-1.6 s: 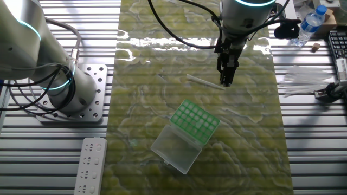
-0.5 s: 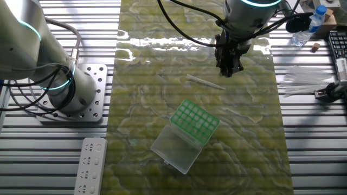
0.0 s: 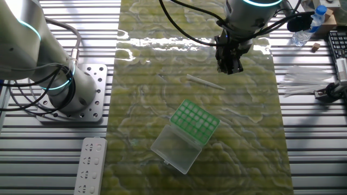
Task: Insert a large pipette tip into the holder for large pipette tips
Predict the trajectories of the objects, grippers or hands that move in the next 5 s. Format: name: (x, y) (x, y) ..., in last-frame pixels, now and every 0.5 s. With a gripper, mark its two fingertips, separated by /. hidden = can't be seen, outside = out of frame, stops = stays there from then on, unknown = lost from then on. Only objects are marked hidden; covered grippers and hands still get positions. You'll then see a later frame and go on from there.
gripper: (221, 70)/(221, 70) (222, 68)/(222, 68) (223, 67)/(223, 67) (222, 67)/(222, 67) (222, 67)/(222, 67) (222, 68)/(222, 68) (222, 67)/(222, 67) (222, 67)/(222, 67) (222, 67)/(222, 67) (210, 64)/(209, 67) (204, 65)/(203, 70)

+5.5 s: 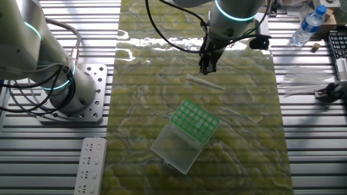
gripper: (202, 66)/(202, 71) (201, 66)/(202, 71) (199, 66)/(202, 71) (197, 67)/(201, 70) (192, 68)/(197, 70) (192, 69)/(197, 70) (191, 70)/(197, 69) stops

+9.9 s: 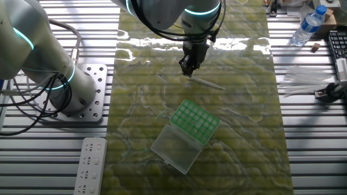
gripper: (190, 75)/(196, 68) (190, 75)/(196, 68) (190, 73)/(196, 68) (191, 72)/(195, 70) (189, 74)/(194, 72) (191, 75)/(191, 75) (188, 75)/(193, 76) (190, 76)/(190, 76) (188, 78)/(188, 78) stops

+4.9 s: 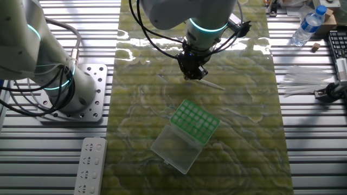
large translucent pipette tip: (205, 82) (206, 81) (207, 80) (210, 73) (212, 73) (213, 71) (215, 69) stops
gripper: (187, 78)/(187, 78) (188, 77)/(188, 77) (189, 74)/(189, 74) (192, 73)/(192, 73) (195, 70)/(195, 70) (198, 67)/(198, 67) (201, 65)/(201, 65) (203, 64)/(203, 64) (206, 61)/(206, 61) (206, 57)/(207, 61) (207, 57)/(207, 61)

